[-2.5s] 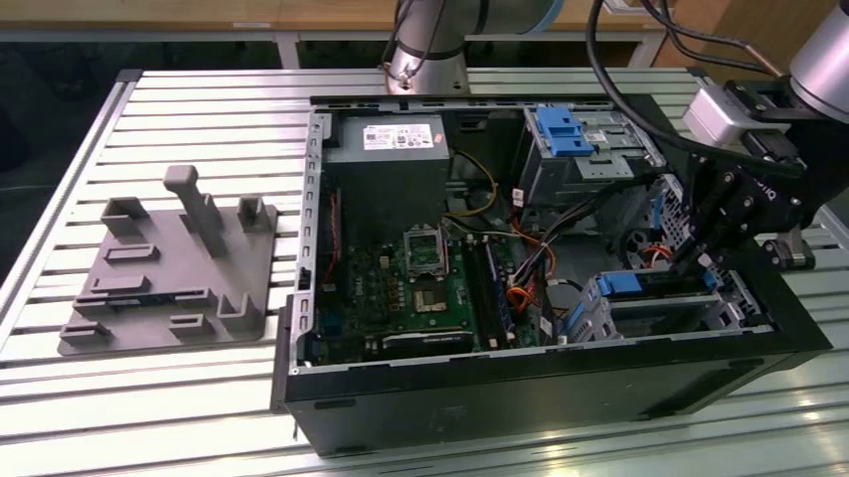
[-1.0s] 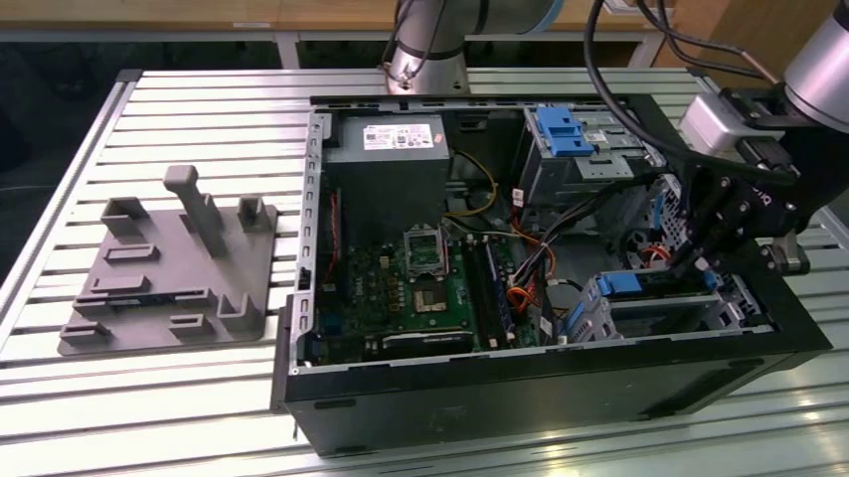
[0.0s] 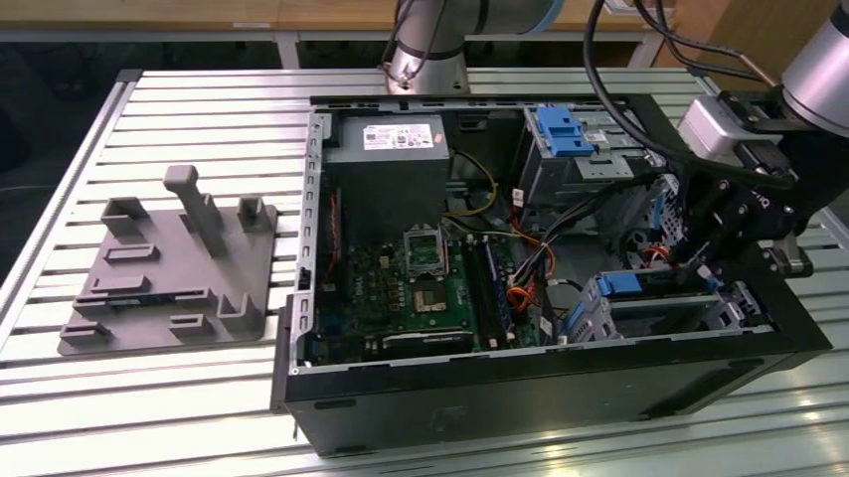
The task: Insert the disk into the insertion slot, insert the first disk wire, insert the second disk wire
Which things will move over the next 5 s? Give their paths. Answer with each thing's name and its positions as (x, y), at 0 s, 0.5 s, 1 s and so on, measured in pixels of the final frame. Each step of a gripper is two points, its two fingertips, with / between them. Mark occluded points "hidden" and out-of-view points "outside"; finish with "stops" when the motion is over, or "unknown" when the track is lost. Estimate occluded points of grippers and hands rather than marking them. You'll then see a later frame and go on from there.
gripper: (676, 270)/(683, 283) (676, 260)/(689, 284) (685, 245)/(700, 269) (693, 234)/(708, 258) (694, 231)/(709, 255) (694, 231)/(709, 254) (693, 229)/(708, 253) (691, 227)/(707, 249) (688, 222)/(704, 242) (678, 206)/(693, 225) (671, 198)/(686, 215)

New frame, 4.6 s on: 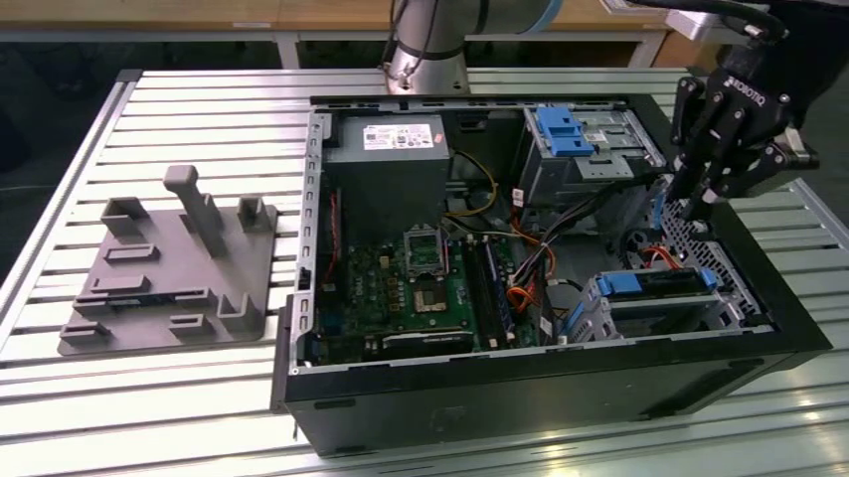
gripper: (675, 203)/(691, 221) (671, 198)/(686, 215) (672, 200)/(689, 215) (666, 205)/(683, 219) (656, 210)/(673, 223) (650, 213)/(667, 226) (649, 217)/(667, 229) (648, 221)/(666, 234) (647, 225)/(664, 237) stops

